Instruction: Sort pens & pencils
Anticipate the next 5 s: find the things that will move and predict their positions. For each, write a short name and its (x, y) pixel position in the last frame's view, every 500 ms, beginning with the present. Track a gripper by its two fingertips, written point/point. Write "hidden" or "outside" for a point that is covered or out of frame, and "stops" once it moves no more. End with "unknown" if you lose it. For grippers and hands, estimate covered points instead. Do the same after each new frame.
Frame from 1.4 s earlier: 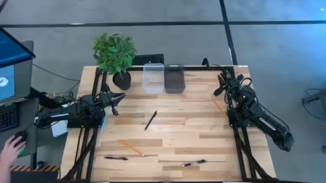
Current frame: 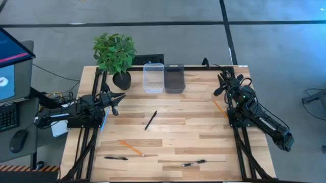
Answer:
robot's right gripper: (217, 75)/(220, 73) (217, 75)/(220, 73) (217, 75)/(220, 73) (217, 75)/(220, 73) (218, 74)/(220, 73) (218, 74)/(221, 73) (215, 79)/(221, 75) (207, 82)/(212, 79) (209, 93)/(215, 90) (208, 102)/(215, 99) (209, 103)/(215, 100)

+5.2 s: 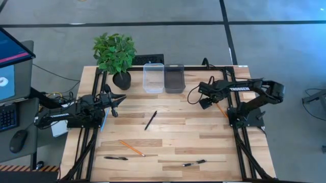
orange pencil: (221, 109) (219, 111) (218, 114) (211, 115) (204, 115) (196, 116) (194, 117) stops
robot's left gripper: (126, 95)/(126, 97) (126, 95)/(126, 97) (126, 95)/(126, 97) (126, 95)/(126, 97) (126, 95)/(126, 97) (126, 95)/(127, 97) (127, 97)/(127, 98) (128, 100)/(129, 102) (134, 101)/(134, 104) (144, 97)/(145, 104) (166, 111)/(164, 119)
robot's right gripper: (209, 103)/(214, 100) (209, 104)/(212, 102) (209, 104)/(210, 103) (207, 105)/(208, 104) (195, 105)/(196, 105) (184, 110)/(185, 109) stops

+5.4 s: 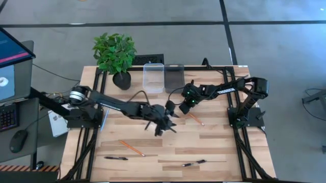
orange pencil: (193, 116) (192, 116) (192, 116) (192, 115) (192, 115) (192, 115) (191, 115) (191, 113) (195, 111) (197, 109) (198, 108)
robot's left gripper: (180, 118)/(177, 124) (192, 122)/(188, 127) (196, 120)/(193, 125) (197, 130)/(193, 135) (197, 130)/(194, 136) (188, 126)/(185, 132) (183, 118)/(180, 124) (182, 118)/(179, 124) (178, 115)/(175, 121) stops
robot's right gripper: (183, 108)/(183, 108) (182, 108)/(182, 108) (182, 107)/(182, 107) (182, 107)/(182, 106) (182, 107)/(182, 106) (182, 107)/(182, 107) (181, 107)/(182, 107) (182, 108)/(184, 106) (193, 109)/(196, 104) (198, 115)/(203, 110) (199, 115)/(204, 111)

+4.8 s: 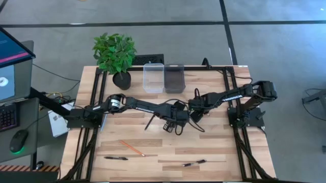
orange pencil: (198, 108) (198, 107) (197, 107) (195, 106) (193, 105) (193, 105) (192, 106) (192, 108) (190, 111) (185, 115) (172, 119)
robot's left gripper: (178, 114)/(175, 120) (173, 119)/(170, 124) (173, 120)/(169, 125) (167, 110)/(165, 117) (165, 100)/(164, 107) (163, 101)/(162, 107) (162, 101)/(161, 107) (161, 101)/(160, 108) (160, 102)/(159, 109) (160, 108)/(159, 114) (158, 110)/(157, 116)
robot's right gripper: (199, 116)/(203, 111) (199, 115)/(203, 111) (198, 115)/(203, 111) (198, 115)/(203, 111) (199, 117)/(204, 113) (197, 120)/(201, 116) (198, 119)/(202, 116) (199, 119)/(201, 118) (199, 119)/(200, 118) (194, 119)/(194, 118) (179, 121)/(179, 121)

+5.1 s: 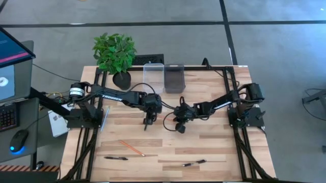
robot's left gripper: (158, 109)/(156, 116) (156, 110)/(155, 116) (155, 110)/(154, 116) (154, 112)/(153, 118) (153, 113)/(152, 118) stops
robot's right gripper: (175, 121)/(175, 121) (175, 122)/(176, 121) (175, 122)/(176, 121) (175, 122)/(176, 121) (177, 123)/(177, 121) (177, 123)/(177, 121) (177, 123)/(177, 121) (176, 123)/(177, 121) (176, 125)/(177, 121) (178, 124)/(179, 120) (180, 126)/(181, 122)

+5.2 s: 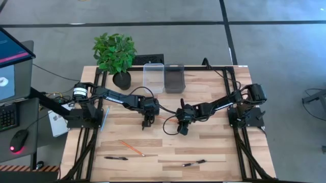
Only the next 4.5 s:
robot's right gripper: (180, 126)/(181, 123) (181, 127)/(182, 124) (181, 129)/(183, 126) (188, 126)/(188, 124) (187, 126)/(188, 124) (185, 127)/(186, 122) (184, 123)/(185, 119) (183, 125)/(184, 121) (179, 128)/(180, 124) (179, 127)/(180, 124)

